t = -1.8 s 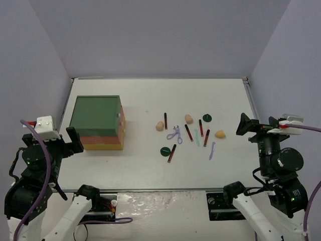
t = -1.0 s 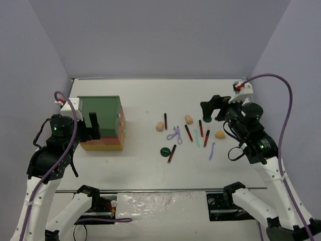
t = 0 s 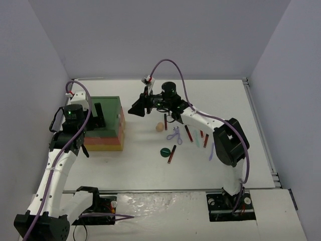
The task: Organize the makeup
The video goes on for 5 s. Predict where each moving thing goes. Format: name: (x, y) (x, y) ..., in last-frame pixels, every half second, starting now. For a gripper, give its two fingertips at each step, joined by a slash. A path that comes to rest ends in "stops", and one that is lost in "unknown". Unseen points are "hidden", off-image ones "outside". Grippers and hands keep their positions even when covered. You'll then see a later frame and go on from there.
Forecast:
green drawer: (98, 116) (98, 116) (98, 116) (98, 116) (98, 116) (99, 117) (99, 117) (99, 117) (99, 117) (104, 117) (112, 117)
robot's right gripper: (129, 111)/(132, 107) (120, 118)/(122, 114) (118, 115)/(119, 113) (117, 116)/(118, 114) (118, 116)/(119, 114) (120, 114)/(120, 114) (123, 119)/(124, 117) (122, 121)/(124, 117) (119, 119)/(121, 115) (121, 117)/(122, 116) (135, 118)/(135, 116)

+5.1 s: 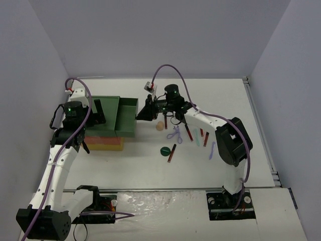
beige makeup sponge: hidden hidden (189, 119) hidden hidden (160, 91) (132, 106) (119, 113) stops
beige makeup sponge: (160, 126) (160, 126) (160, 126) (160, 126) (160, 126) (160, 126) (160, 126) (160, 126) (160, 126) (160, 126) (160, 114)
robot's left gripper: (84, 116)/(102, 113) (84, 116)/(102, 113) (85, 118)/(103, 115) (82, 119)/(102, 118) (78, 120)/(99, 120) (74, 118)/(95, 117) (71, 122)/(93, 120) stops
robot's right gripper: (138, 118)/(138, 117) (142, 119)/(146, 114) (168, 105)/(181, 99) (185, 120)/(195, 118) (190, 119)/(190, 119) (167, 95)/(167, 95) (134, 108)/(137, 107) (141, 105)/(152, 100) (158, 113)/(168, 111) (156, 125)/(162, 124) (161, 118)/(161, 118)

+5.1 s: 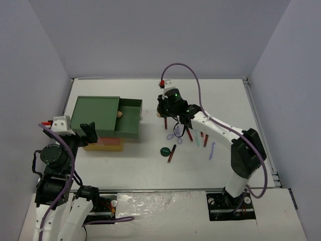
beige makeup sponge: (160, 112) (138, 107) (131, 113) (128, 120) (123, 123) (130, 115) (133, 108) (126, 106) hidden (136, 107) (136, 107)
orange teardrop makeup sponge: hidden hidden hidden (220, 134) (220, 134) hidden hidden hidden (128, 124) (131, 116) (132, 122)
robot's right gripper: (159, 110)/(160, 110) (131, 96)/(132, 95) (127, 107)/(141, 100) (201, 104)/(217, 107) (216, 128)/(228, 133) (221, 133)/(221, 134) (186, 105)/(186, 105) (122, 100)/(128, 97) (140, 102)/(154, 96) (201, 103)/(217, 104) (202, 116)/(215, 118)

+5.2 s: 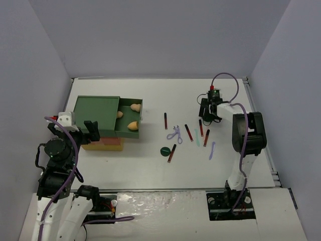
dark green round puff: (207, 118) (190, 108) (161, 98) (130, 106) (131, 118) stops
dark green round puff: (165, 152) (165, 152) (165, 152) (165, 152) (165, 152) (165, 152) (167, 150) (164, 136) (144, 106) (129, 117) (129, 118)
red lip gloss with black cap: (172, 153) (172, 153) (172, 153) (172, 153) (172, 153) (172, 153) (176, 155) (181, 158) (188, 162) (194, 165) (197, 167)
robot's left gripper: (76, 121)/(97, 120) (76, 121)/(97, 120) (76, 121)/(97, 120) (76, 121)/(97, 120) (76, 121)/(97, 120) (76, 121)/(97, 120) (76, 121)/(97, 120) (76, 121)/(97, 120) (77, 121)/(98, 120) (83, 120)/(103, 119) (87, 117)/(106, 116)
robot's right gripper: (203, 117)/(214, 119) (208, 118)/(208, 118) (154, 91)/(155, 91) (117, 109)/(129, 99) (148, 115)/(160, 106) (161, 149)/(171, 141) (161, 152)/(169, 146) (166, 142)/(167, 141) (134, 94)/(136, 93) (123, 106)/(136, 97) (158, 102)/(174, 98)

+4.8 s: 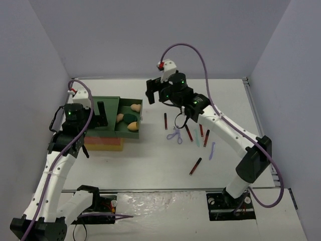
green drawer: (119, 118) (119, 118) (110, 117) (100, 117) (96, 118) stops
beige makeup sponge: (136, 107) (136, 107) (126, 106) hidden hidden hidden hidden hidden hidden hidden hidden
orange teardrop makeup sponge: (133, 126) (133, 126) (124, 125) hidden hidden hidden hidden hidden hidden hidden hidden
dark green round puff: (131, 118) (131, 118) (123, 117) hidden hidden hidden hidden hidden hidden hidden hidden
dark green round puff: (129, 118) (129, 118) (122, 116) hidden hidden hidden hidden hidden hidden hidden hidden
red lip gloss with black cap: (196, 166) (199, 168) (200, 168) (199, 168) (197, 167) (195, 166) (193, 164) (190, 163) (186, 161) (183, 159) (178, 156)
robot's left gripper: (85, 115)/(105, 114) (87, 117)/(106, 116) (88, 116)/(106, 115) (89, 115)/(107, 114) (88, 115)/(107, 113) (90, 114)/(108, 112) (102, 106)/(121, 108) (101, 100)/(119, 102) (101, 99)/(119, 99) stops
robot's right gripper: (146, 94)/(162, 87) (154, 109)/(169, 105) (135, 114)/(150, 108) (124, 113)/(138, 108) (117, 117)/(129, 109) (130, 124)/(139, 117) (135, 127)/(143, 119) (129, 128)/(133, 121) (125, 127)/(128, 121) (121, 127)/(124, 121) (119, 128)/(122, 122)

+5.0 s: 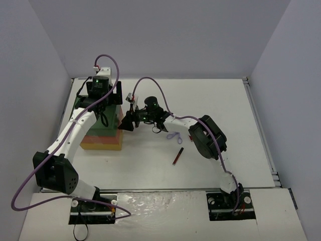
red drawer: (99, 125) (106, 125) (112, 125) (120, 125) stops
red lip gloss with black cap: (178, 156) (174, 154) (171, 152) (167, 151) (163, 149) (160, 148) (156, 147) (155, 145) (158, 145) (155, 135) (134, 122)
robot's left gripper: (101, 98)/(118, 97) (101, 98)/(118, 97) (101, 97)/(118, 97) (101, 97)/(118, 97) (102, 98)/(119, 98) (138, 99)/(156, 107) (155, 132)/(168, 139) (150, 141)/(162, 145) (158, 146)/(159, 146) (157, 131)/(158, 131) (128, 110)/(134, 110)
robot's right gripper: (119, 128)/(122, 123) (121, 125)/(122, 124) (134, 124)/(135, 123) (142, 123)/(142, 122) (144, 126)/(150, 118) (188, 97)/(206, 94) (214, 114)/(234, 115) (213, 121)/(233, 122) stops

